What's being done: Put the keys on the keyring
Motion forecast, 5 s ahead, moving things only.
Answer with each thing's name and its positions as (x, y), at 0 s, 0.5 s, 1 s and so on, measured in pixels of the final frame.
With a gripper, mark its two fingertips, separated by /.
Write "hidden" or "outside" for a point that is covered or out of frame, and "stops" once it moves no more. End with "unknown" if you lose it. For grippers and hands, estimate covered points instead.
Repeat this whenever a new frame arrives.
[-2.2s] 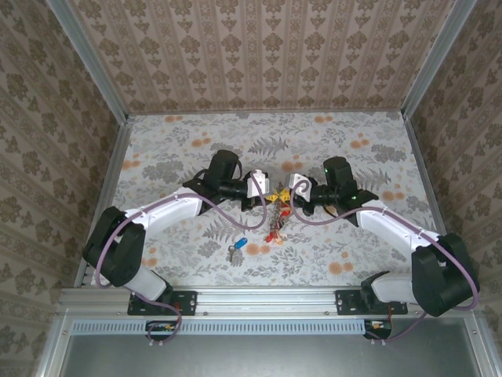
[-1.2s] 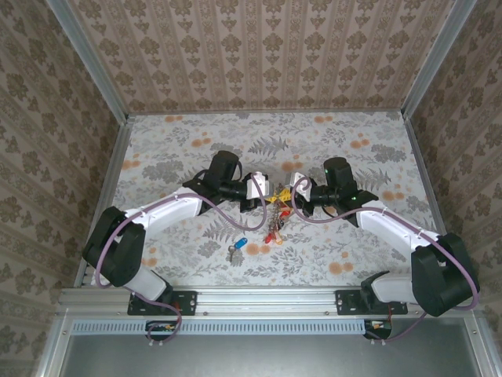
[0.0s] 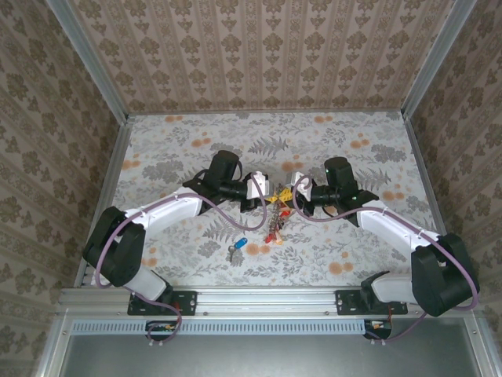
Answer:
keyring with bunch of tagged keys: (278, 216) (278, 216) (278, 216) (278, 216) (278, 216) (278, 216) (278, 216) (278, 216) (278, 216) (275, 207) (259, 188)
robot's left gripper: (276, 198)/(276, 198) (276, 197)/(276, 199) (277, 197)/(277, 199) (276, 197)/(276, 199) (276, 198)/(276, 198) (276, 198)/(276, 198) (276, 197)/(276, 198) (276, 196)/(276, 198) (277, 196)/(277, 197) (274, 191)/(274, 191) (253, 167)/(253, 167)
robot's right gripper: (279, 198)/(279, 197) (279, 198)/(279, 197) (279, 198)/(279, 198) (279, 198)/(279, 198) (280, 198)/(280, 197) (280, 198)/(280, 197) (280, 197)/(280, 197) (280, 197)/(280, 197) (280, 197)/(280, 196) (281, 196)/(282, 190) (260, 224)/(260, 219)

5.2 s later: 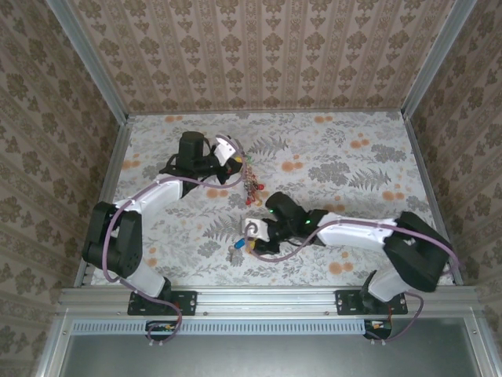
keyring with bunch of tagged keys: (250, 180) (249, 179) (249, 179) (249, 179) (250, 182) (251, 187) (252, 189) (254, 191) (256, 195) (259, 198) (267, 208)
key with blue tag: (237, 247) (235, 249) (236, 249) (239, 248) (259, 241) (290, 229) (302, 224) (301, 223) (298, 219) (296, 216) (295, 213)
robot's left gripper: (245, 161)/(245, 161) (240, 160)/(240, 160) (240, 161)/(240, 161) (240, 161)/(240, 161) (243, 164)/(243, 164) (247, 170)/(247, 170) (247, 171)/(247, 171) (247, 171)/(247, 171) (247, 172)/(247, 172) (253, 177)/(253, 177) (266, 194)/(266, 194)
robot's right gripper: (247, 248)/(247, 242) (233, 249)/(234, 241) (233, 249)/(236, 241) (232, 243)/(233, 242) (263, 229)/(263, 229) (304, 218)/(305, 218) (300, 217)/(304, 217) (300, 217)/(302, 217) (300, 217)/(301, 217) (298, 212)/(299, 212) (294, 207)/(294, 207)

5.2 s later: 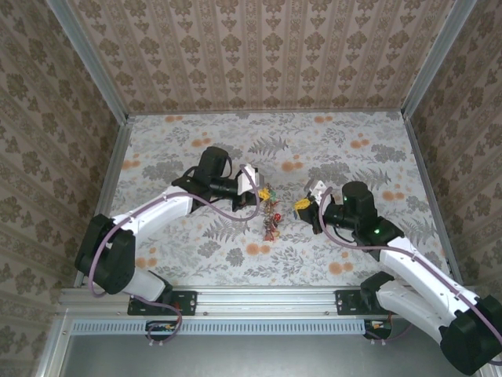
key with blue tag: (295, 211) (286, 210) (282, 208) (280, 206) (280, 204) (281, 202) (280, 204) stops
robot's left gripper: (268, 197)/(268, 197) (273, 201)/(273, 201) (274, 202)/(274, 202) (276, 203)/(276, 203) (276, 201)/(276, 201) (276, 200)/(276, 200) (277, 200)/(277, 200) (276, 204)/(276, 204) stops
robot's right gripper: (294, 207)/(295, 206) (287, 206)/(288, 206) (281, 203)/(281, 202) (278, 200)/(278, 199) (280, 194)/(280, 194) (283, 194)/(283, 193) (286, 195)/(288, 192) (287, 203)/(289, 197) (280, 206)/(283, 198) (280, 206)/(282, 200) (279, 204)/(279, 203)

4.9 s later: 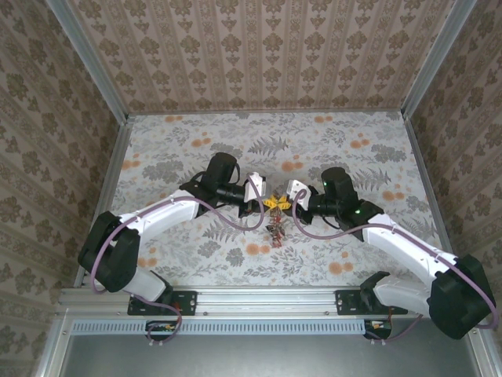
robot's right gripper: (279, 205)/(280, 202) (279, 203)/(280, 202) (280, 205)/(280, 204) (282, 207)/(284, 200) (282, 203)/(284, 196) (280, 200)/(282, 193) (280, 203)/(282, 198) (284, 198)/(287, 191) (279, 200)/(281, 193) (282, 199)/(285, 190) (278, 203)/(279, 196)

